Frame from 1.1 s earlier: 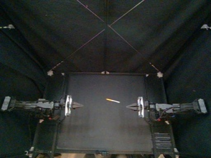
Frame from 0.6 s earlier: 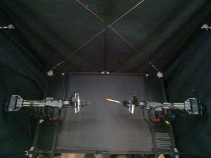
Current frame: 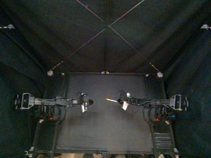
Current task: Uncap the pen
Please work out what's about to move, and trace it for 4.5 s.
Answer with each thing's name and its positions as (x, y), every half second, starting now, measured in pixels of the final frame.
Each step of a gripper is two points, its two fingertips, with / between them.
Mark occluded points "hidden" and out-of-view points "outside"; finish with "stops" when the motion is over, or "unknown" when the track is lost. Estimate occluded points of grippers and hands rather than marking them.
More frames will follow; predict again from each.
orange pen cap: (108, 100) (108, 100) (105, 101) (102, 102) (99, 102) (96, 104) (95, 105) (96, 105) (93, 105) (90, 104)
white pen body: (114, 101) (114, 101) (111, 102) (108, 103) (105, 104) (102, 105) (102, 106) (102, 106) (101, 106) (104, 106)
left gripper: (93, 102)/(93, 103) (93, 99)/(93, 106) (92, 100)/(93, 106) (92, 100)/(92, 106) (92, 101)/(93, 107) (93, 102)/(94, 107) (95, 103)/(95, 107) (95, 104)/(95, 106) (93, 104)/(93, 106) (89, 103)/(90, 105)
right gripper: (117, 101)/(116, 102) (116, 99)/(115, 104) (113, 100)/(112, 104) (110, 102)/(109, 105) (106, 103)/(106, 105) (104, 104)/(103, 106) (103, 105)/(103, 107) (103, 105)/(103, 107) (105, 105)/(104, 107) (108, 105)/(108, 107)

